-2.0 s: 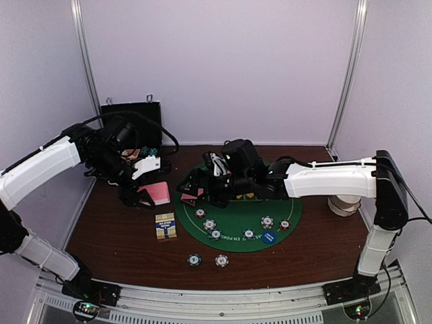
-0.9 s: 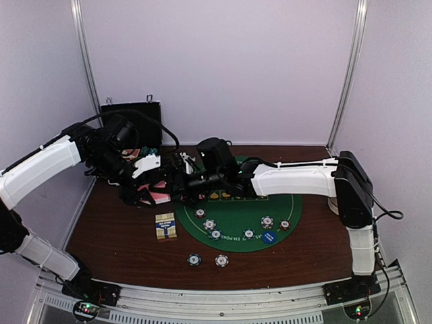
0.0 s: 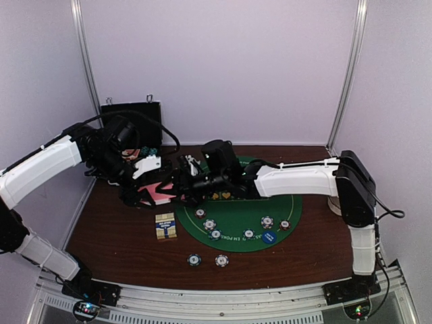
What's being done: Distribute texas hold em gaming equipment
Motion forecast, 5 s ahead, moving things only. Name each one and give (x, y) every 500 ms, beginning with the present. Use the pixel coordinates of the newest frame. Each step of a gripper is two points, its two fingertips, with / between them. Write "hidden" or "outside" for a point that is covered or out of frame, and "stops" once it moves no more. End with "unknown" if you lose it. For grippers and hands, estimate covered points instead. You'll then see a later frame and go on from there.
red-backed playing card: (161, 192) (169, 190) (179, 189) (203, 190) (219, 204) (236, 218) (244, 225) stops
robot's right gripper: (158, 190)/(169, 200) (167, 188)/(174, 194) (175, 188)/(175, 188) (211, 188)/(211, 188) (236, 213)/(236, 213) (241, 220)/(245, 221) (241, 211)/(257, 212) (209, 174)/(229, 184) (172, 183)/(188, 199) (152, 184)/(167, 202) (143, 186)/(157, 203)

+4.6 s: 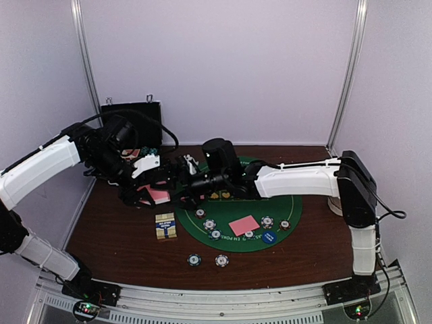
red-backed playing card: (153, 191) (155, 191) (157, 191) (162, 190) (163, 187) (174, 181) (193, 172) (196, 178) (199, 184) (201, 190) (201, 190)
robot's right gripper: (151, 186)/(166, 203) (144, 187)/(156, 203) (156, 189)/(167, 202) (166, 186)/(173, 195) (171, 183)/(173, 186) (182, 173)/(182, 173) (200, 170)/(200, 170) (197, 189)/(197, 189) (195, 188)/(201, 192) (198, 175)/(211, 182) (190, 178)/(204, 187)

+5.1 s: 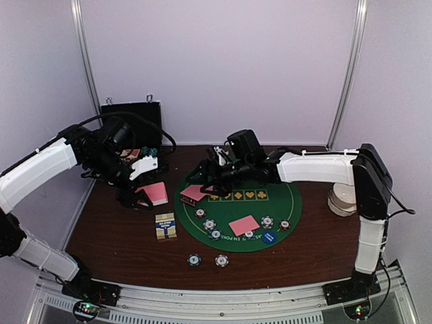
red-backed playing card: (151, 192) (151, 192) (151, 191) (151, 190) (153, 190) (158, 189) (159, 188) (159, 189) (159, 189) (159, 186) (196, 162)
robot's right gripper: (187, 180)/(200, 191) (166, 182)/(178, 197) (152, 184)/(164, 198) (144, 191)/(155, 203) (151, 194)/(159, 203) (160, 190)/(166, 197) (171, 185)/(172, 187) (172, 184)/(174, 186) (169, 185)/(172, 190) (170, 187)/(170, 187) (213, 152)/(213, 152)

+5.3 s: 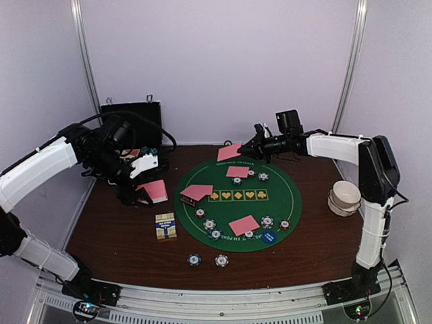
red-backed playing card: (229, 151) (237, 167) (236, 169) (236, 171) (236, 171) hidden hidden hidden hidden hidden hidden
red-backed playing card: (151, 190) (151, 190) (151, 191) (151, 192) (153, 190) (154, 189) (154, 189) (154, 189) (160, 189) (166, 188) (180, 185)
robot's right gripper: (238, 152)/(238, 152) (242, 167)/(242, 167) (243, 164)/(249, 169) (239, 149)/(253, 157) (197, 177)/(211, 188) (163, 186)/(175, 199) (152, 185)/(163, 199) (151, 187)/(160, 199) (160, 187)/(166, 195) (167, 185)/(170, 189) (179, 182)/(179, 182)

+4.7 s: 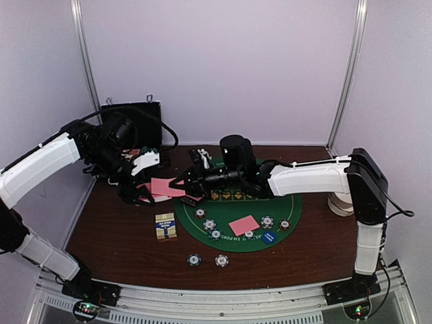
red-backed playing card: (168, 187) (190, 188) (236, 209) (243, 228) (241, 231) stops
robot's right gripper: (170, 186)/(171, 187) (192, 185)/(192, 185) (236, 207)/(236, 207) (247, 224)/(250, 225) (249, 218)/(258, 219) (211, 185)/(228, 194) (163, 181)/(177, 195) (153, 187)/(166, 200) (144, 191)/(156, 204) (147, 192)/(157, 203) (154, 191)/(163, 200)

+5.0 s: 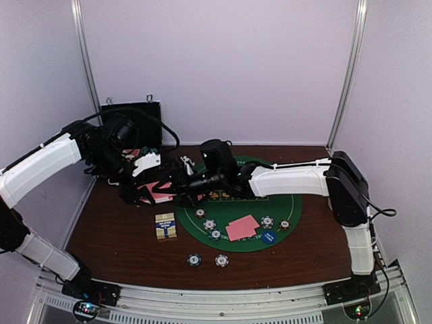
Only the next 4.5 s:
red-backed playing card: (157, 190) (162, 190) (166, 188) (173, 186) (184, 180) (213, 162) hidden hidden hidden hidden
robot's right gripper: (154, 191)/(163, 200) (161, 189)/(167, 197) (164, 186)/(171, 195) (174, 188)/(176, 191) (191, 180)/(191, 180) (223, 161)/(223, 161) (227, 172)/(227, 172) (230, 189)/(230, 189) (227, 198)/(228, 191) (225, 201)/(232, 177)

